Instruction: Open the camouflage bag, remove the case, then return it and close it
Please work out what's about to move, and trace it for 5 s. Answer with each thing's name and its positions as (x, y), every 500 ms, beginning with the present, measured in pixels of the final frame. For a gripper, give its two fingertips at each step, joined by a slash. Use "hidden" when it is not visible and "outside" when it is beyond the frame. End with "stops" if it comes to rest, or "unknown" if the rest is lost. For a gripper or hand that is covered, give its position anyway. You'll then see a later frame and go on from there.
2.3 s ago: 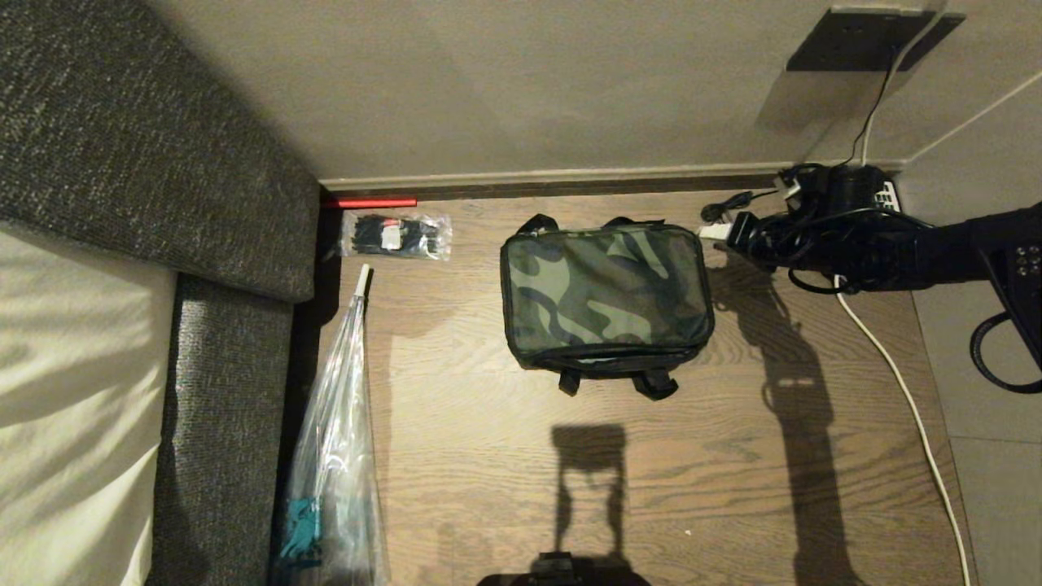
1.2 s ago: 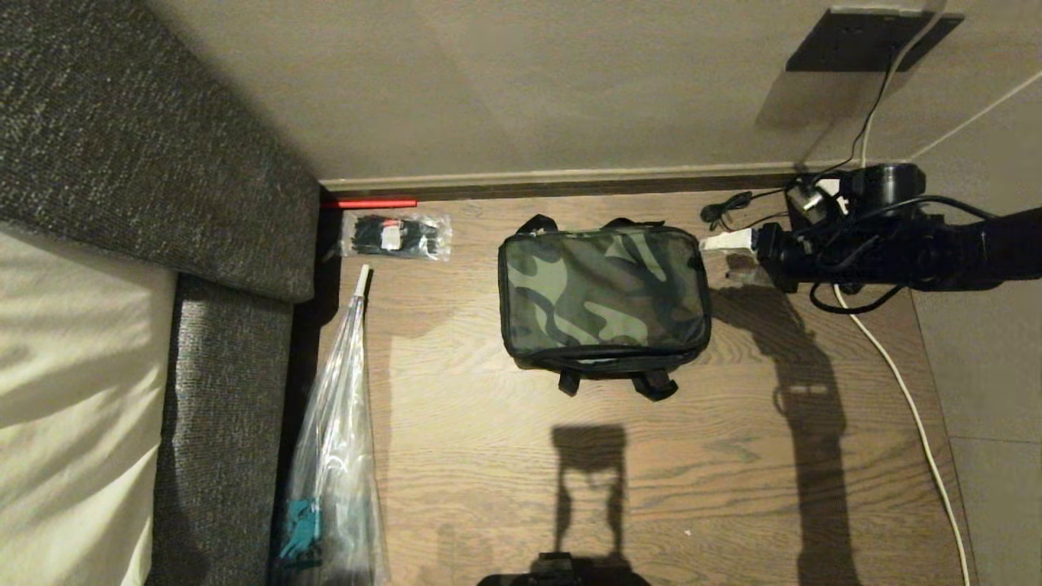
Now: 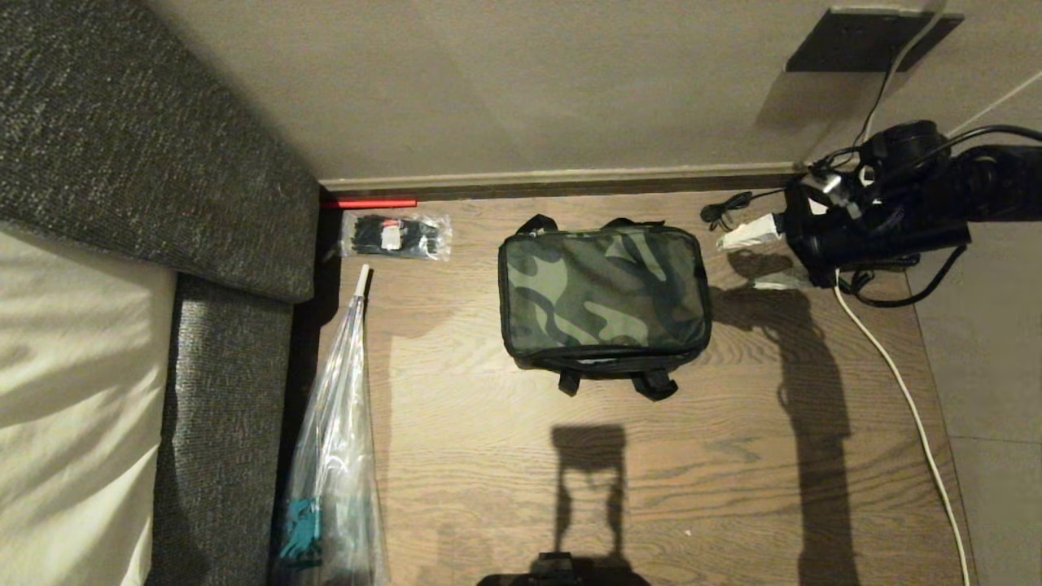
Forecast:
robot's right gripper: (721, 242)/(756, 278) (711, 255)/(747, 290) (683, 268)/(721, 303) (666, 268)/(703, 302) (655, 274)/(694, 308) (661, 260)/(699, 301) (672, 268)/(691, 289) (682, 278)/(683, 279) (687, 257)/(688, 258) (689, 213)/(690, 215) (689, 196)/(690, 199)

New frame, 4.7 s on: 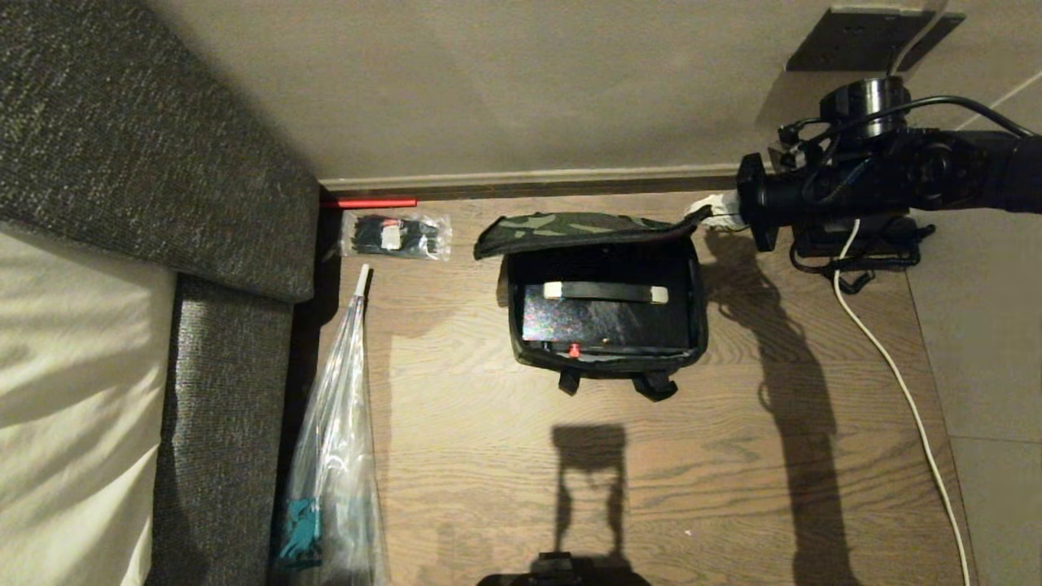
camouflage bag: (599, 295) (599, 293) (602, 287) (607, 261) (607, 256) stops
robot's right gripper: (689, 207)/(690, 208) (687, 186)/(693, 202) (687, 157)/(701, 202) (701, 117)/(713, 177) (701, 111)/(716, 175) (709, 101)/(723, 169) (708, 140)/(718, 175) (702, 212)/(702, 213) (706, 265)/(707, 266) (764, 265)/(765, 266) (966, 313)/(967, 314)

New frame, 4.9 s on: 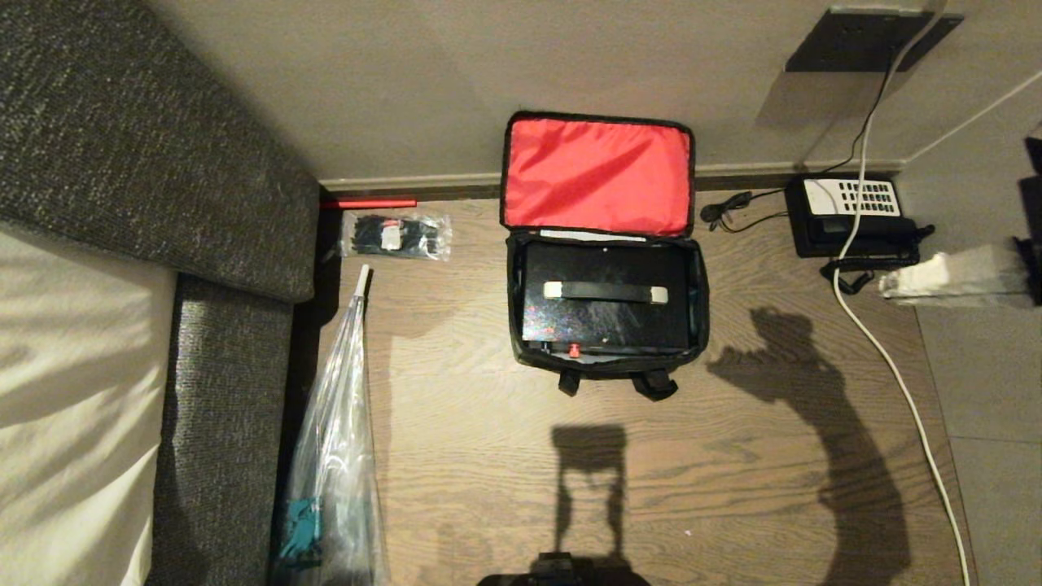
robot's right gripper: (893, 284)/(894, 285) (839, 300)/(839, 301) outside outside outside outside outside stops

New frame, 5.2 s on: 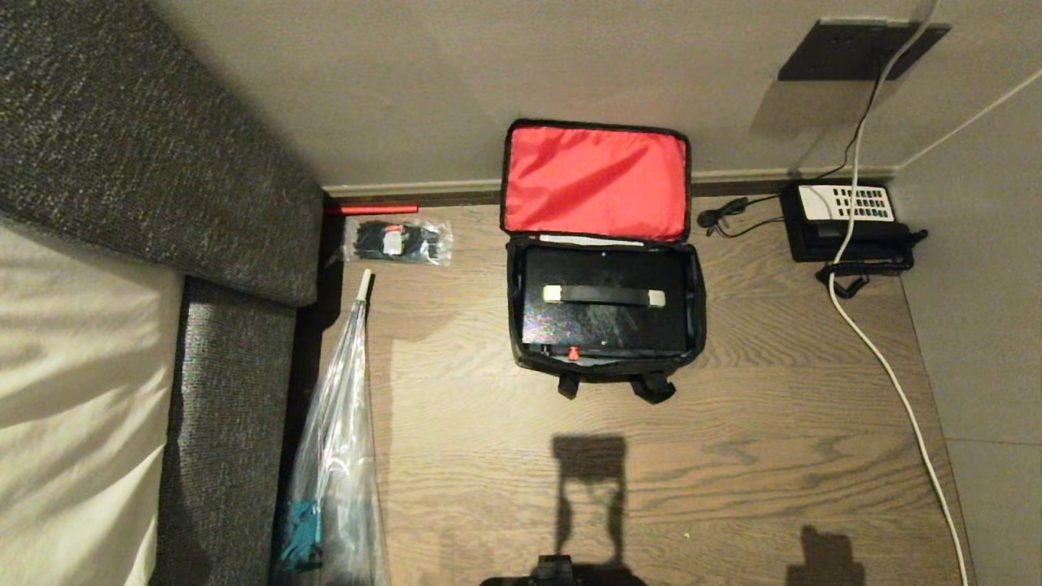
camouflage bag: (602, 254) (597, 284) (594, 306) stops
black case with handle: (604, 306) (599, 327) (595, 343) stops
robot's right gripper: outside outside outside outside outside outside outside (941, 447)/(943, 446) (731, 361)/(733, 360) (604, 314)/(605, 313) (583, 349)/(614, 334)

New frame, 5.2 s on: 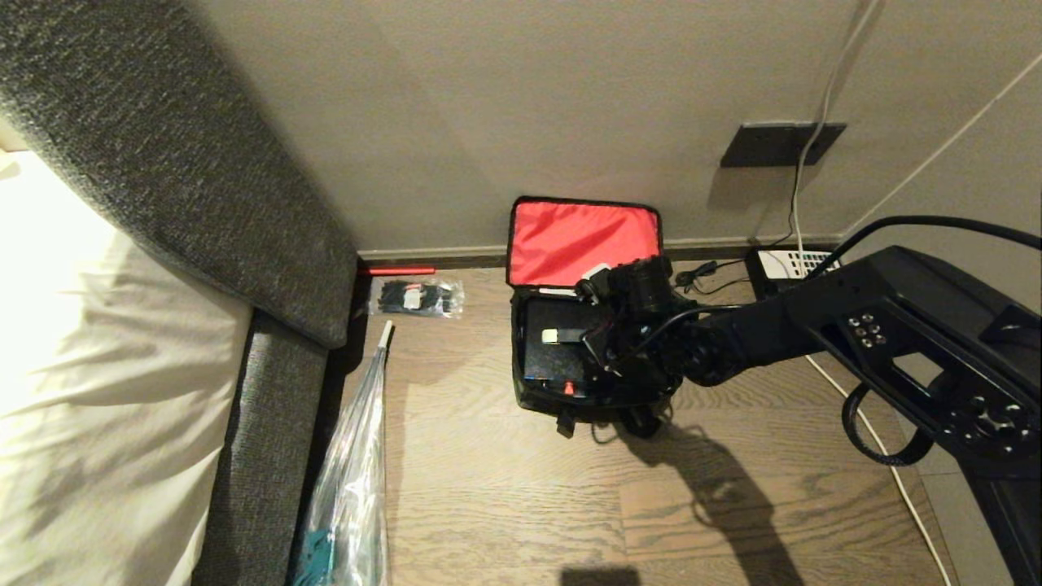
robot's right gripper: (586, 338)/(622, 314) (616, 337)/(640, 289) (594, 344)/(613, 293) (596, 342)/(614, 294) (596, 351)/(614, 305) (599, 347)/(614, 302) (605, 332)/(618, 289) (610, 319)/(626, 278) (611, 321)/(626, 281) (615, 319)/(627, 287) (622, 305)/(624, 300)

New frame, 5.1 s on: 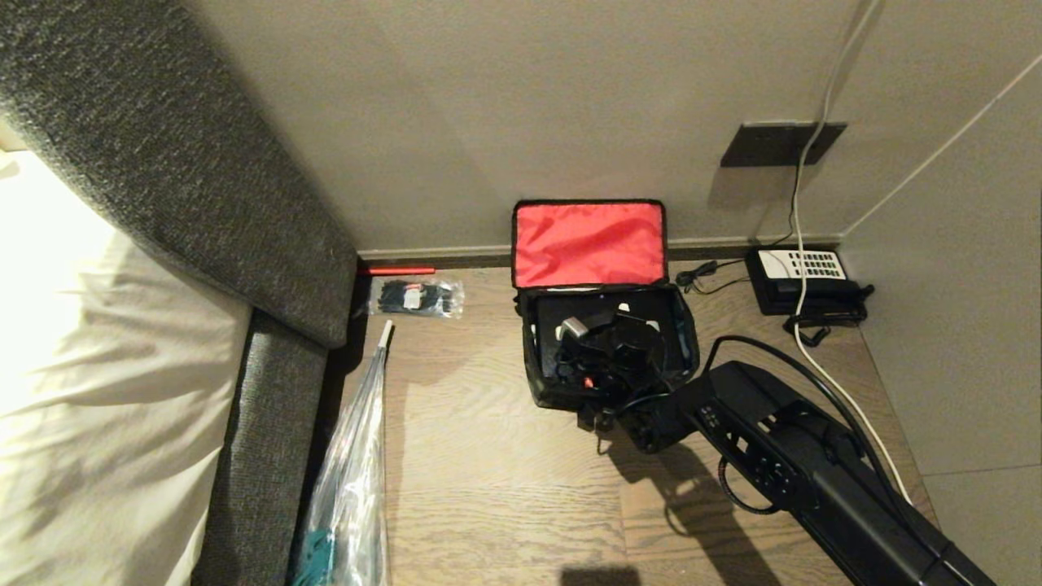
black case with handle: (609, 342) (608, 342) (605, 338) (600, 327) (595, 317) (592, 307) (591, 297) (590, 288) (604, 281) (626, 276) (645, 272)
robot's right gripper: (623, 304)/(624, 301) (621, 300)/(623, 297) (610, 298)/(612, 295) (616, 284)/(618, 281) (612, 270)/(615, 267) (601, 263)/(604, 260) (606, 238)/(609, 235) (608, 229)/(612, 225) (619, 227)/(623, 223) (645, 219)/(649, 215) (676, 215)/(680, 211)

